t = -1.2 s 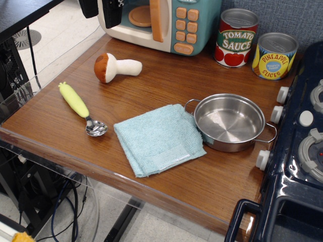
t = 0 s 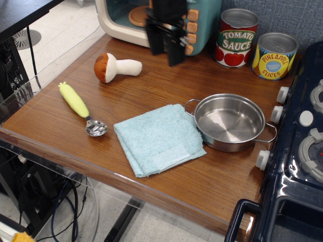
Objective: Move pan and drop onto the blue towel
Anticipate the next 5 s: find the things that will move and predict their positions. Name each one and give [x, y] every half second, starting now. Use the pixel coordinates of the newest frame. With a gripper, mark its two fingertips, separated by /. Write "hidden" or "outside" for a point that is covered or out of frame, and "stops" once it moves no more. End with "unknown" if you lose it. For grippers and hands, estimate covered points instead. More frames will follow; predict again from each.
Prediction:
silver metal pan: [229, 123] [229, 123] [229, 123] [229, 123] [228, 124] [226, 125] [223, 100] [198, 73] [165, 78] [151, 108] [144, 130]
black robot gripper: [157, 53]/[176, 64] [194, 67]/[210, 79] [207, 82]/[221, 95] [208, 95]/[219, 106] [211, 104]/[216, 110] [212, 107]/[215, 110] [207, 82]/[210, 86] [181, 56]/[184, 60] [149, 60]/[152, 64] [137, 89]/[140, 94] [131, 111]/[133, 115]

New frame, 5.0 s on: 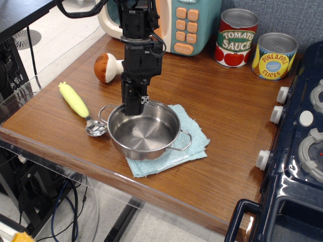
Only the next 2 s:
black robot gripper: [131, 111]/[133, 115] [132, 110]/[138, 116] [129, 106]/[139, 118] [127, 93]/[139, 108] [126, 76]/[138, 91]

